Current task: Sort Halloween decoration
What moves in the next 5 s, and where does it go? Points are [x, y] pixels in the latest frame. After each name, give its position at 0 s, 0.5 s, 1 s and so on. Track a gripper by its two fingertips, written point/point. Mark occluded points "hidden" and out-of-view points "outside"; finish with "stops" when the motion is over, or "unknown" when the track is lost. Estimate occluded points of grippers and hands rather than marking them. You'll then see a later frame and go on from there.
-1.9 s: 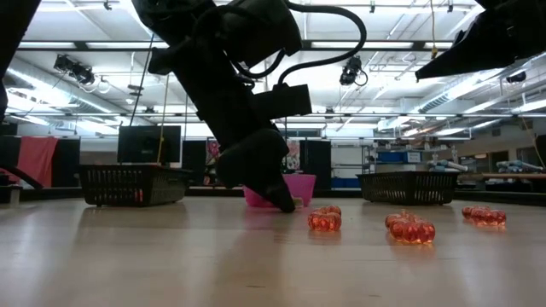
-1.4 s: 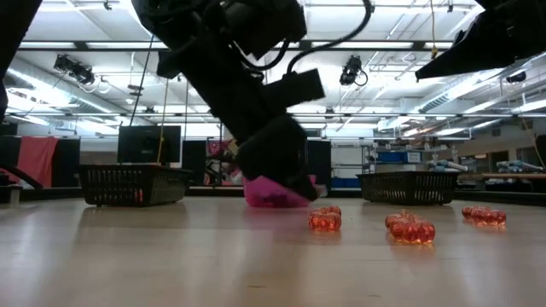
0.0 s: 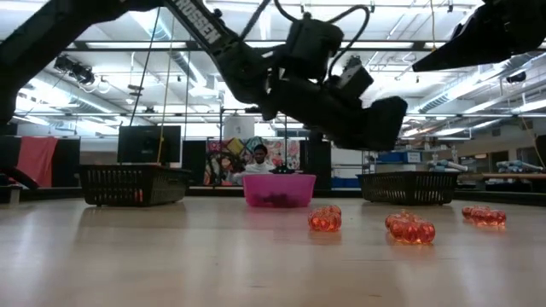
translucent orange pumpkin: [476, 213] [476, 213] [476, 213] [476, 213] [476, 213] [476, 213] [466, 214] [451, 214] hidden [391, 210] [354, 208]
robot's left gripper: [388, 148]/[393, 148] [401, 151]/[410, 151] [411, 143]/[427, 145] [464, 166]/[482, 164] [484, 174]/[509, 173] [484, 176]/[530, 174] [498, 224]/outside [512, 238]/[537, 246] [509, 237]/[520, 242] [453, 215]/[459, 219] [349, 209]/[350, 212]
robot's right gripper: [416, 68]/[414, 69] [417, 69]/[415, 69] [417, 69]/[415, 69] [421, 59]/[418, 59] stops

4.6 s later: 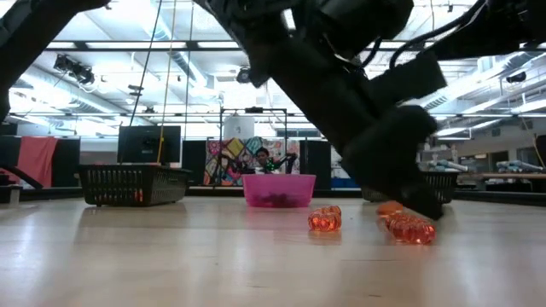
translucent orange pumpkin: [391, 210] [345, 208] [299, 206] [281, 206] [281, 206] [281, 206] [281, 206] [281, 206] [281, 206] [281, 206] [272, 206]
robot's left gripper: [434, 211]/[439, 215] [333, 212]/[333, 215] [252, 190]/[249, 193] [199, 174]/[194, 178] [172, 151]/[168, 156] [120, 149]/[115, 155] [118, 161]/[109, 172] [133, 137]/[125, 153] [223, 134]/[219, 149] [300, 151]/[298, 157] [291, 196]/[289, 207]

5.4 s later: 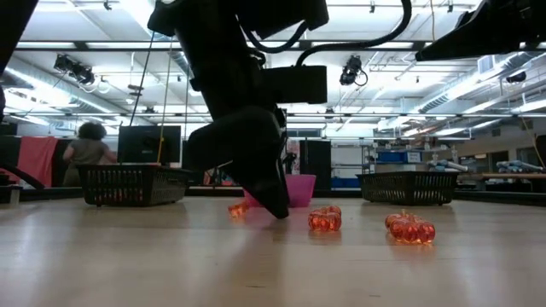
translucent orange pumpkin: [239, 209] [236, 208] [236, 208] [235, 206] [233, 204] [224, 196] [226, 196] [244, 202] [253, 204] stops
robot's left gripper: [284, 206]/[283, 216] [248, 191]/[243, 199] [245, 197]/[240, 205] [239, 214]/[233, 222] [233, 217]/[230, 222] [228, 211]/[225, 215] [209, 180]/[206, 183] [224, 146]/[223, 148] [245, 179]/[245, 182] [241, 212]/[243, 216] [235, 202]/[238, 209]

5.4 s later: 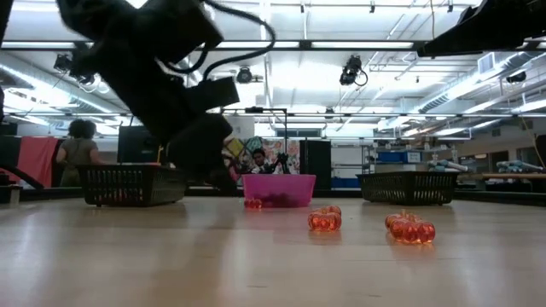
translucent orange pumpkin: [253, 204] [253, 204] [253, 204] [253, 204] [248, 195] [243, 186] [232, 170] hidden hidden hidden hidden
robot's left gripper: [232, 189]/[236, 192] [242, 191]/[252, 192] [252, 187]/[264, 189] [251, 206]/[262, 209] [256, 216]/[264, 219] [245, 208]/[247, 208] [236, 177]/[237, 177] [184, 140]/[184, 141] [155, 133]/[155, 137] [192, 134]/[193, 140] [309, 146]/[313, 143]

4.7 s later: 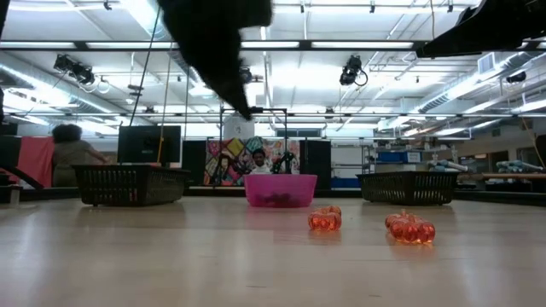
translucent orange pumpkin: [324, 221] [324, 220] [325, 218] [323, 212] [310, 187] [296, 162] [239, 177] [183, 192] [193, 195] stops
translucent orange pumpkin: [328, 213] [326, 213] [306, 213] [275, 214] stops
robot's left gripper: [250, 119]/[250, 117] [336, 169]/[345, 169] [340, 219]/[350, 226] [328, 226]/[334, 233] [326, 224]/[328, 226] [298, 165]/[300, 166] [218, 151]/[218, 153] [163, 140]/[164, 144] [189, 150]/[189, 153] [218, 171]/[219, 173] [206, 177]/[214, 180]

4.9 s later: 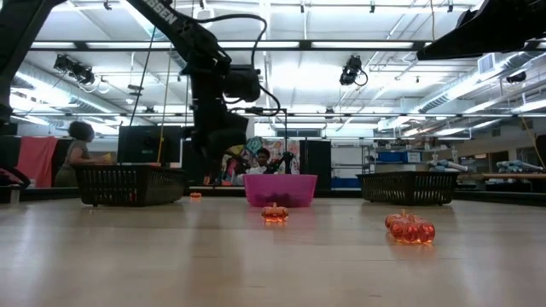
translucent orange pumpkin: [195, 195] [195, 195] [195, 195] [195, 195] [194, 195] [194, 195] [182, 183] [169, 172] [162, 165] hidden hidden
robot's left gripper: [209, 177]/[215, 179] [197, 182]/[207, 186] [193, 187]/[203, 190] [190, 199]/[198, 202] [194, 201]/[196, 201] [193, 200]/[195, 200] [196, 180]/[197, 181] [165, 145]/[166, 144] [166, 151]/[165, 150] [229, 157]/[228, 156] [310, 156]/[306, 155]

